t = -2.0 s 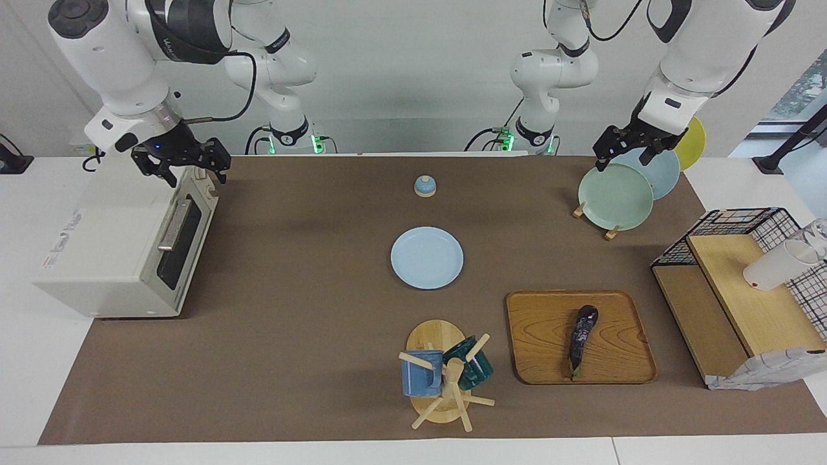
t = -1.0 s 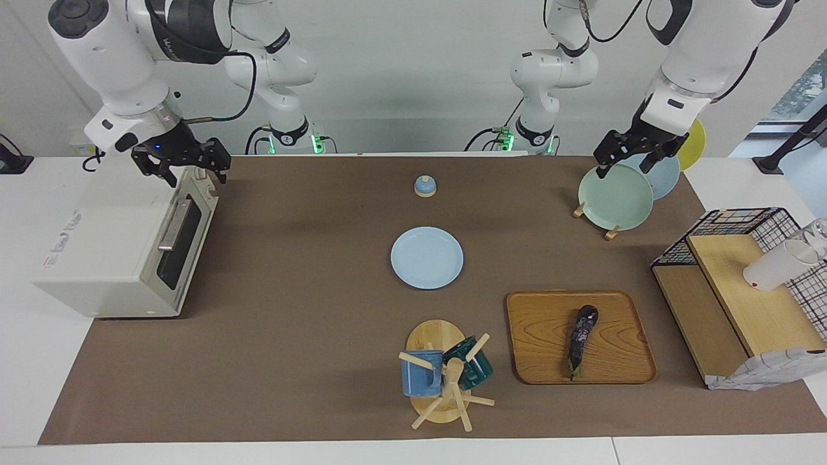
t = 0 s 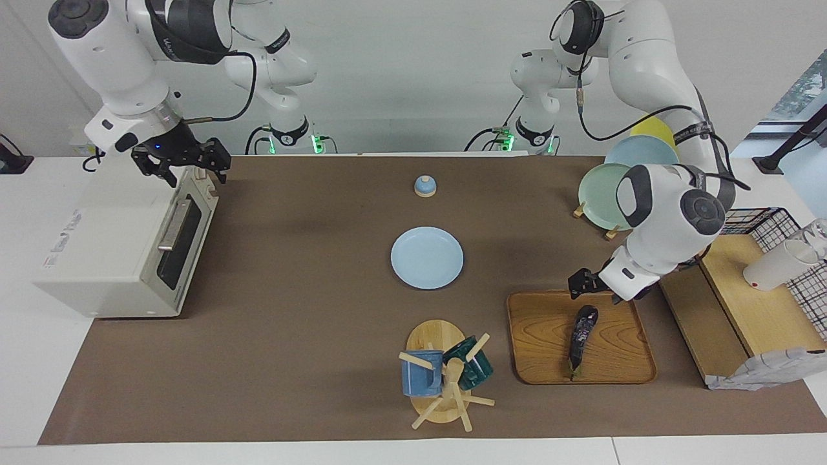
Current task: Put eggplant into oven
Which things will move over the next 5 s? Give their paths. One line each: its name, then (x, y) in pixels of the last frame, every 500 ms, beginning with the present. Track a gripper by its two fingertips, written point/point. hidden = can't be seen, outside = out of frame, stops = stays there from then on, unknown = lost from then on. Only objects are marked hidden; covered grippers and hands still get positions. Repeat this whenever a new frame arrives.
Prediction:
dark purple eggplant: (581, 338) (581, 338) (581, 338) (580, 339) (580, 310) (533, 261) (513, 256) (469, 251) (431, 254) stops
robot's left gripper: (577, 298)/(615, 302) (573, 316)/(611, 323) (566, 316)/(603, 324) (574, 319)/(592, 323) (568, 284)/(587, 286) (523, 238)/(541, 240) (508, 238)/(525, 238) (453, 233)/(470, 233) (418, 242)/(434, 242) (416, 250)/(432, 250) (422, 244)/(454, 245)

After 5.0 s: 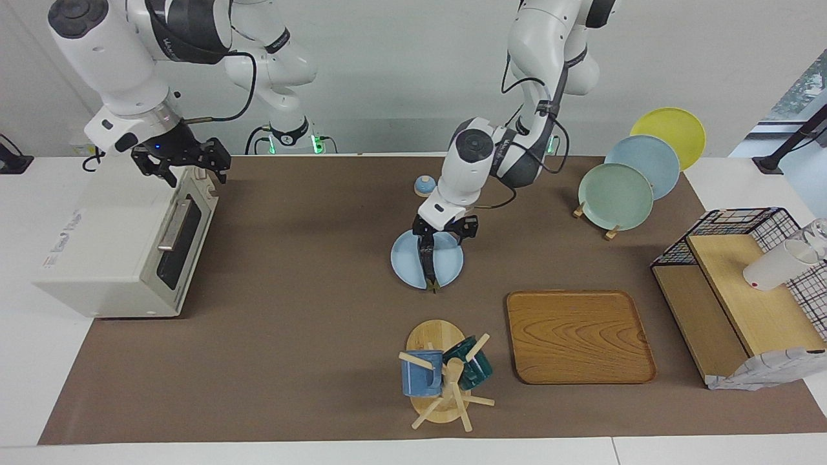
robot's left gripper: (423, 244)/(456, 245) (516, 251)/(553, 248) (574, 233)/(612, 229) (578, 191)/(617, 187) (593, 181)/(634, 179) (598, 178)/(639, 175) stops
robot's right gripper: (176, 184)/(221, 181) (176, 184)/(221, 181) (176, 184)/(221, 181) (176, 184)/(221, 181) (176, 184)/(222, 181) (175, 184)/(220, 181) (187, 202)/(207, 202) (184, 209)/(185, 209) (170, 207)/(171, 207) stops

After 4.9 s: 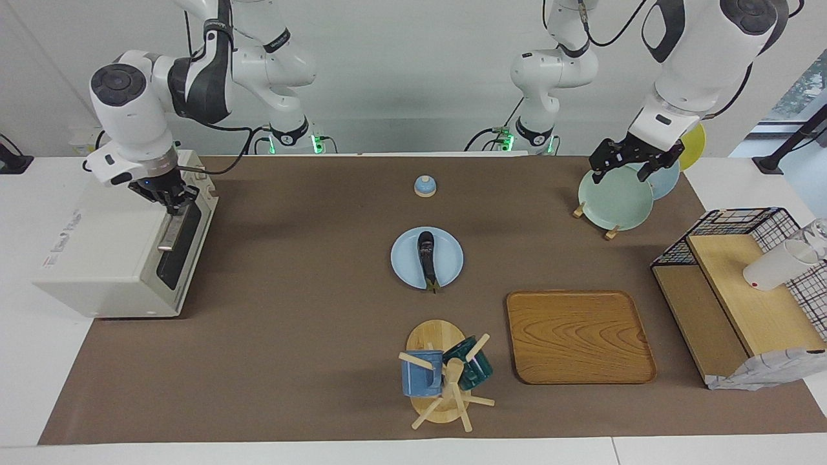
oven door with glass window: (184, 240) (184, 241) (189, 243) (199, 249) (216, 257) (221, 261) stops
robot's right gripper: (173, 211)/(173, 211) (182, 214)/(182, 214) (191, 216)/(191, 216) (228, 230)/(229, 230) (250, 250)/(251, 250) (262, 265)/(262, 265) (268, 270)/(268, 270) (321, 256)/(323, 256) (394, 228)/(407, 227) (468, 234)/(474, 232) (463, 251)/(470, 250)

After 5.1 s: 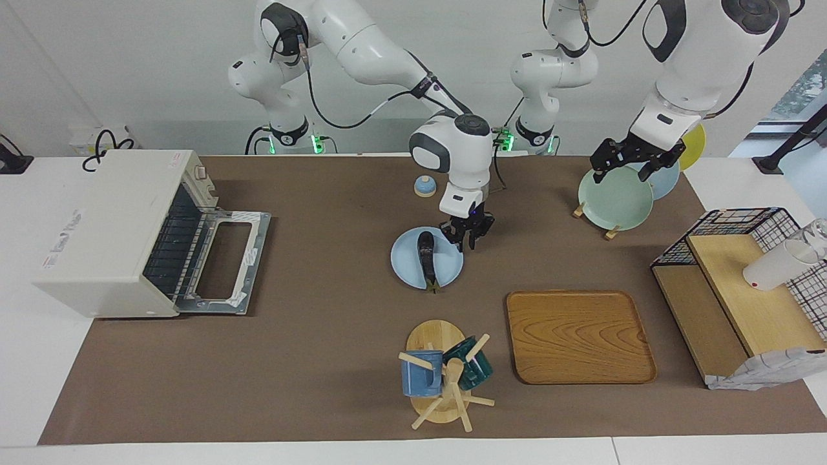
dark purple eggplant: (426, 258) (426, 258) (426, 258) (420, 257) (371, 253) (279, 254) (235, 249) (192, 245) (176, 249) (189, 256) (194, 256)
light blue plate: (426, 257) (426, 257) (426, 257) (420, 256) (375, 253) (283, 252) (241, 246) (199, 239) (172, 237) (176, 238) (187, 236)
robot's right gripper: (461, 252)/(471, 250) (454, 252)/(466, 249) (452, 251)/(460, 249) (451, 248)/(452, 247) (414, 246)/(415, 246) (312, 249)/(313, 249) (243, 229)/(244, 229) (215, 225)/(216, 225) (211, 232)/(212, 232) (205, 233)/(215, 233) (221, 237)/(227, 236)

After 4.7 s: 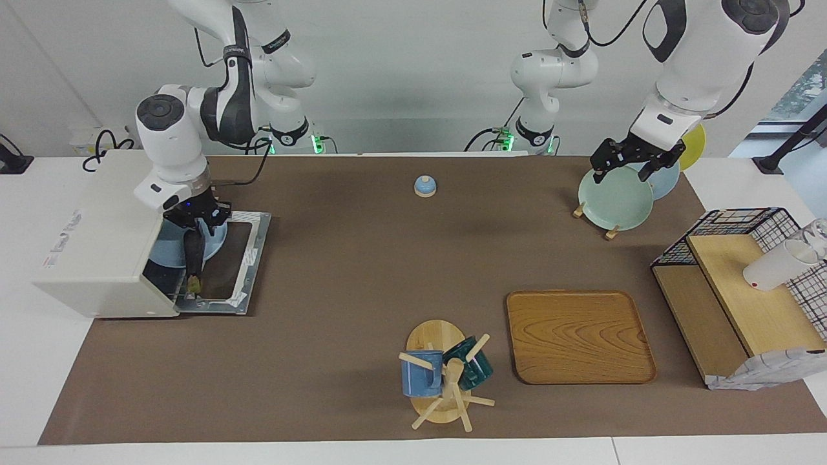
dark purple eggplant: (194, 256) (194, 256) (195, 257) (195, 257) (193, 256) (176, 252) (173, 251) hidden hidden hidden hidden
light blue plate: (187, 236) (187, 236) (187, 236) (187, 236) (186, 236) (173, 233) (168, 234) hidden hidden hidden hidden
oven door with glass window: (224, 262) (224, 262) (224, 262) (224, 262) (221, 261) (204, 251) (187, 242) stops
robot's right gripper: (201, 234)/(211, 234) (256, 241)/(256, 241) (273, 266)/(273, 266) (267, 266)/(268, 266) (261, 265)/(261, 265) (224, 248)/(224, 248) (177, 235)/(177, 235) (175, 221)/(175, 221) (174, 205)/(178, 205) (171, 198)/(211, 190) (165, 189)/(214, 179)

